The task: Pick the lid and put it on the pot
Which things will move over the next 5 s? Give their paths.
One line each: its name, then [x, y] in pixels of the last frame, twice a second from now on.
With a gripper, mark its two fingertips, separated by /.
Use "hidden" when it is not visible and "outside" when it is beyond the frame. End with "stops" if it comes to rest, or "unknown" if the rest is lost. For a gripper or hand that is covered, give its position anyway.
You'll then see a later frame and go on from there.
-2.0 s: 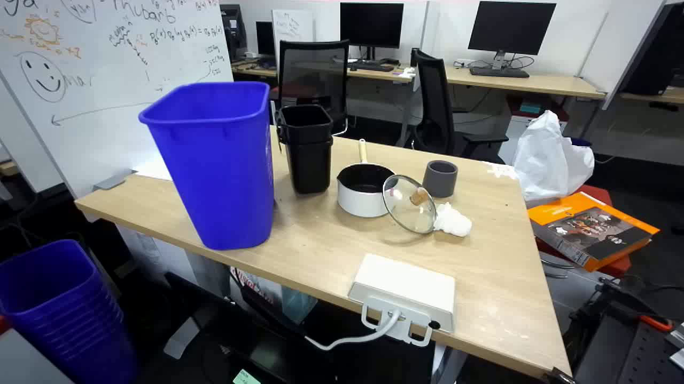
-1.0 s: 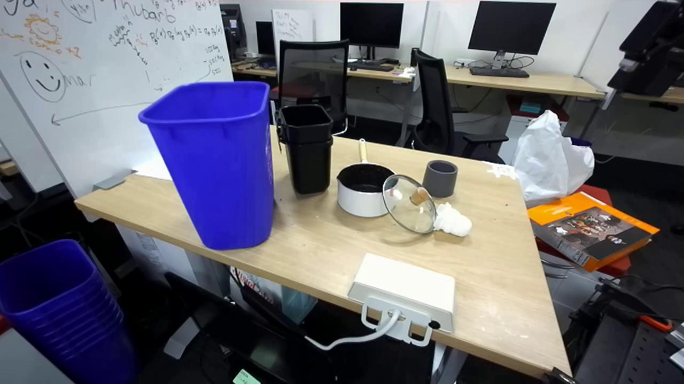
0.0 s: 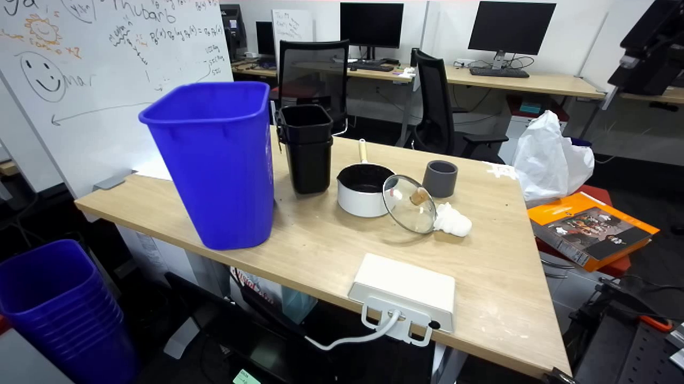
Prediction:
gripper: [652, 91]/[618, 85] [645, 111]/[610, 106] [624, 110]/[591, 102] [618, 116]/[586, 106] [615, 113]/[583, 104] [582, 119]/[553, 104] [536, 146]/[511, 132] [495, 180]/[473, 177] [486, 187]/[465, 188] [486, 186]/[465, 187] [477, 179]/[462, 186]

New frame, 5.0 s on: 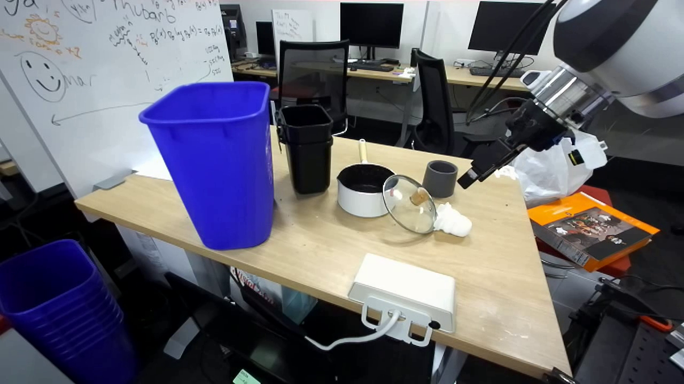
gripper: [477, 179]/[462, 186] [477, 178]/[471, 192] [476, 182]/[470, 197] [476, 180]/[470, 196] [476, 181]/[470, 197] [471, 179]/[468, 197] [454, 187]/[451, 210] [423, 178]/[418, 200] [424, 199]/[420, 223] [422, 194]/[416, 218] [419, 192]/[413, 216]

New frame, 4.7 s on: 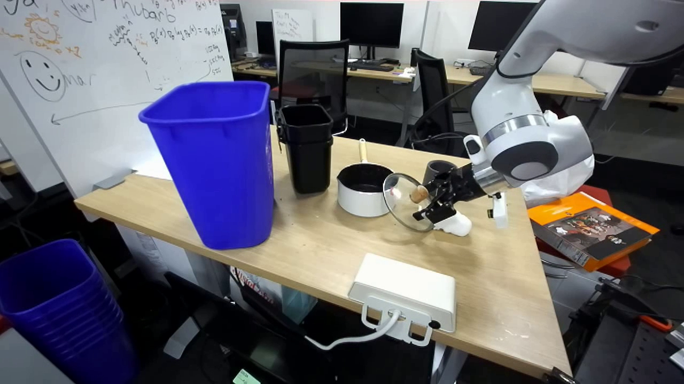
glass lid with wooden knob: [409, 202] [409, 200] [406, 199] [403, 199] [399, 198] [388, 193] [383, 189] [382, 189] [381, 189] [378, 189] [373, 185]
gripper: [421, 193]/[416, 218] [417, 190]/[410, 214] [410, 187]/[406, 204] [408, 189]/[405, 199] [406, 185]/[405, 196] [392, 181]/[391, 192] [383, 176]/[382, 187] [383, 176]/[382, 187] [384, 179]/[383, 190] [373, 176]/[374, 187] [368, 174]/[370, 185]

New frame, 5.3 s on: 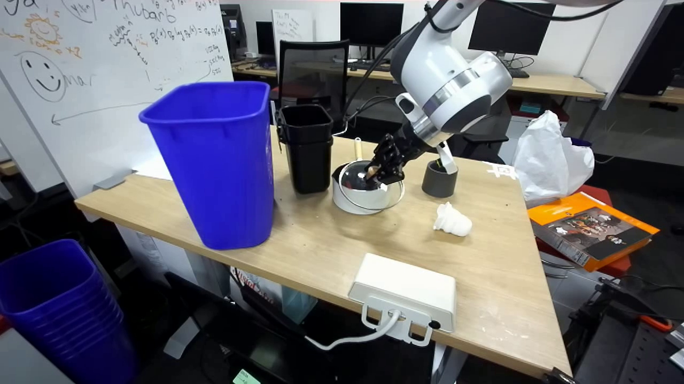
glass lid with wooden knob: [372, 185] [370, 184] [371, 182] [370, 172] [366, 169] [362, 169] [359, 166] [344, 144] [346, 146] [353, 153] [355, 156]
small black bin: [307, 148] [307, 148] [307, 148] [307, 148] [307, 148] [306, 148] [305, 147] [293, 145] stops
gripper: [367, 173]/[369, 184] [366, 172]/[367, 183] [366, 172]/[368, 183] [367, 159]/[369, 170] [364, 162]/[365, 173] [358, 158]/[359, 168] [355, 156]/[357, 165] [339, 132]/[339, 140] [342, 134]/[342, 142] [349, 143]/[349, 152] [350, 146]/[350, 154]

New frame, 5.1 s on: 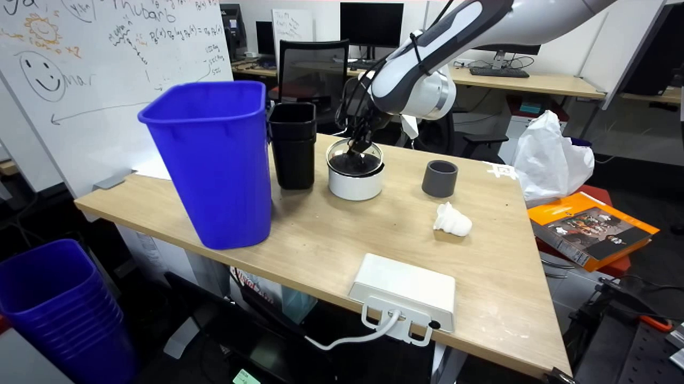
glass lid with wooden knob: [355, 157] [355, 161] [357, 169] [370, 178] [367, 171] [363, 173] stops
gripper: [350, 146]/[350, 155] [351, 150]/[350, 158] [354, 158]/[352, 165] [366, 167]/[364, 173] [364, 159]/[361, 166] [360, 164]/[356, 170] [357, 163]/[354, 170] [353, 155]/[350, 161] [356, 161]/[353, 167] stops

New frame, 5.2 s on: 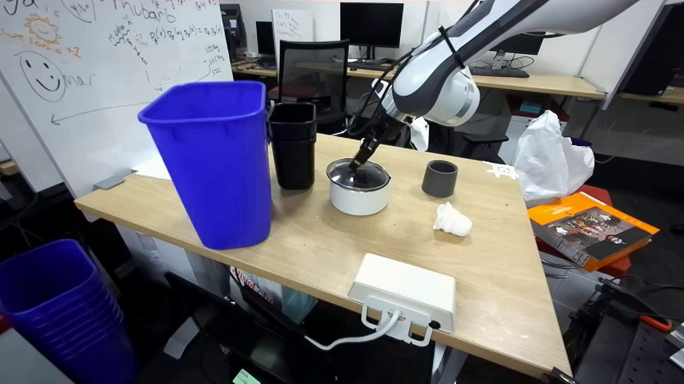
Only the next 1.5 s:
glass lid with wooden knob: [358, 174] [367, 176] [373, 178] [374, 179]
white saucepan: [359, 187] [366, 189] [371, 190] [372, 191]
gripper: [355, 162]/[352, 168] [366, 161]/[364, 168] [371, 167]/[369, 175] [365, 143]/[358, 158]

